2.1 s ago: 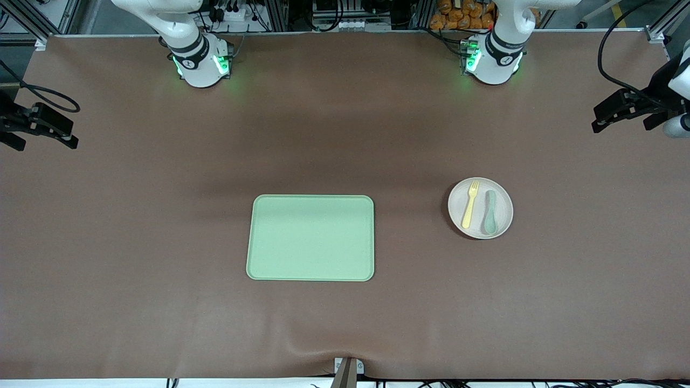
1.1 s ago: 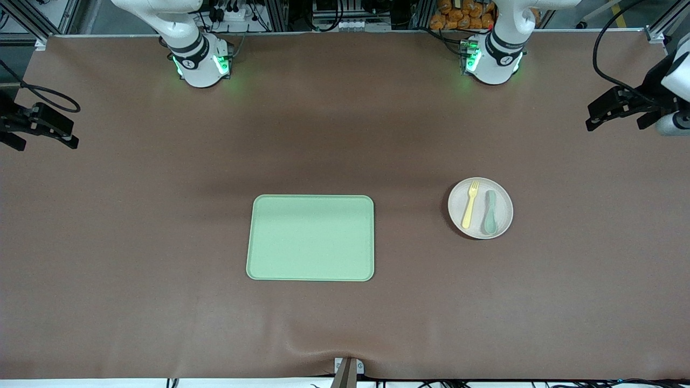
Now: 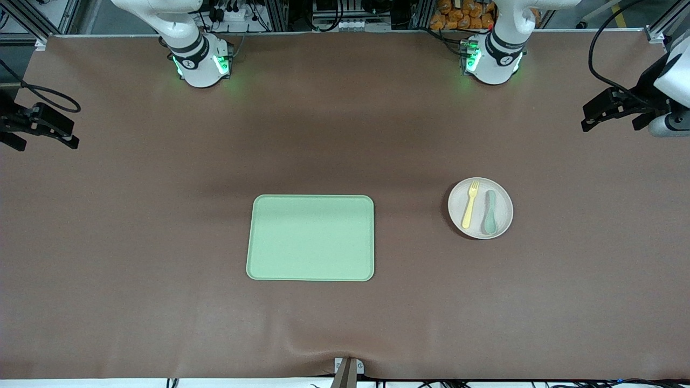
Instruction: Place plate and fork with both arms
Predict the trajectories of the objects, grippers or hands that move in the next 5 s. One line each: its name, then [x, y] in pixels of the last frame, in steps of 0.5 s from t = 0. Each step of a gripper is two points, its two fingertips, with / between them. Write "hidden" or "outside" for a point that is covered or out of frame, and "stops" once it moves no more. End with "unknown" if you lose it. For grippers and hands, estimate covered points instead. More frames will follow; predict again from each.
robot's left gripper: [584, 128]/[631, 127] [583, 129]/[630, 128] [568, 155]/[611, 153] [548, 184]/[585, 181] [538, 203]/[572, 200] [529, 208]/[561, 206] [527, 208]/[556, 208] [518, 210]/[546, 211] [505, 213]/[533, 214] [502, 214]/[525, 215] [506, 212]/[522, 213]

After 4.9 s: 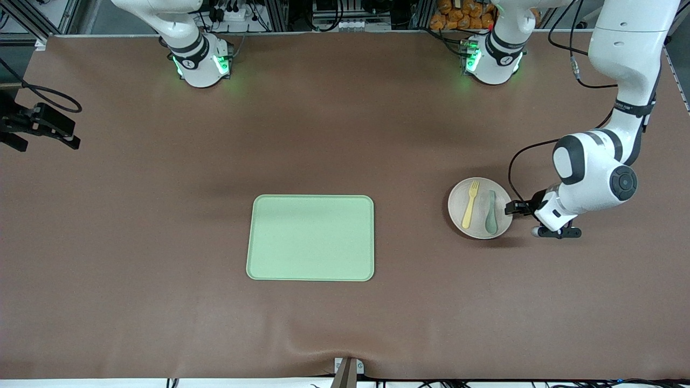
round beige plate: [480, 208] [480, 208] [476, 213] [466, 224] [451, 236] [424, 243] [391, 247] [358, 244] [332, 238] [325, 234] [325, 235]
yellow fork: [470, 205] [470, 205] [466, 210] [458, 222] [442, 234] [415, 240] [383, 245] [351, 243] [326, 237] [319, 233] [318, 234]
pale green spoon: [491, 212] [491, 212] [487, 218] [479, 229] [464, 241] [437, 248] [405, 250] [372, 247] [345, 240] [338, 236] [337, 236]
robot's left gripper: [506, 212]/[523, 213] [506, 212]/[516, 212] [508, 213]/[509, 213] [498, 226]/[499, 226] [485, 241]/[486, 241] [459, 245]/[461, 246] [426, 246]/[428, 246] [385, 240]/[387, 240] [362, 234]/[363, 234] [354, 230]/[355, 230] [343, 235]/[363, 235]
robot's right gripper: [28, 147]/[76, 145] [28, 147]/[76, 145] [28, 147]/[76, 145] [28, 147]/[76, 145] [28, 147]/[76, 145] [27, 147]/[76, 145] [27, 148]/[75, 146] [29, 151]/[77, 149] [30, 153]/[77, 151] [41, 162]/[87, 160] [90, 183]/[131, 178]

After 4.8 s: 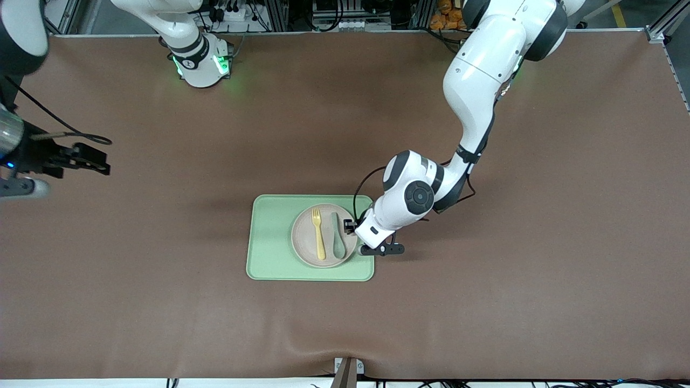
yellow fork: [318, 234] [318, 234] [318, 234] [318, 234] [318, 234] [318, 234] [318, 234] [318, 234] [318, 234] [316, 235] [301, 237]
robot's left gripper: [347, 231]/[358, 231] [359, 242]/[389, 241] [452, 236]/[488, 232] [561, 199]/[603, 194] [573, 173]/[617, 167] [586, 164]/[630, 157] [584, 158]/[628, 151] stops
robot's right gripper: [61, 172]/[104, 169] [129, 197]/[170, 188] [215, 217]/[252, 208] [275, 240]/[305, 233] [294, 240]/[316, 235] [305, 238]/[319, 234] [309, 235]/[322, 232] [310, 235]/[321, 231] [310, 235]/[319, 232] [313, 234]/[317, 233] [302, 240]/[304, 240]

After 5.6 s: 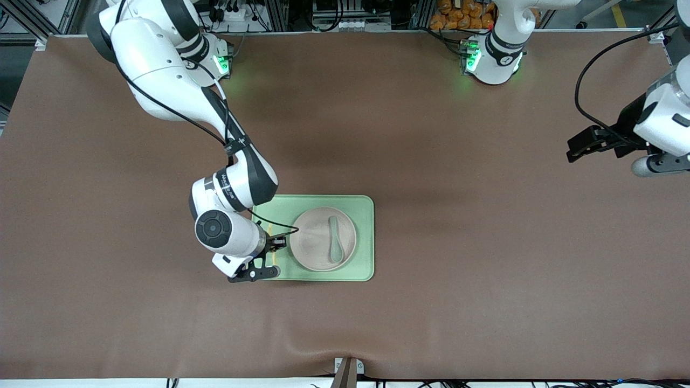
robot's left gripper: [570, 159]/[614, 154] [560, 159]/[604, 155] [562, 160]/[605, 156] [566, 160]/[610, 156] [568, 159]/[612, 154] [573, 154]/[617, 150] [581, 152]/[626, 147] [580, 149]/[625, 145] [579, 149]/[624, 145] [577, 143]/[623, 139] [566, 140]/[612, 138]
robot's right gripper: [271, 249]/[273, 249] [278, 238]/[280, 237] [272, 235]/[274, 235] [268, 235]/[278, 234] [247, 242]/[274, 239] [200, 242]/[232, 237] [149, 221]/[185, 218] [89, 184]/[131, 182] [52, 137]/[96, 137] [42, 129]/[89, 129] [42, 139]/[90, 139]

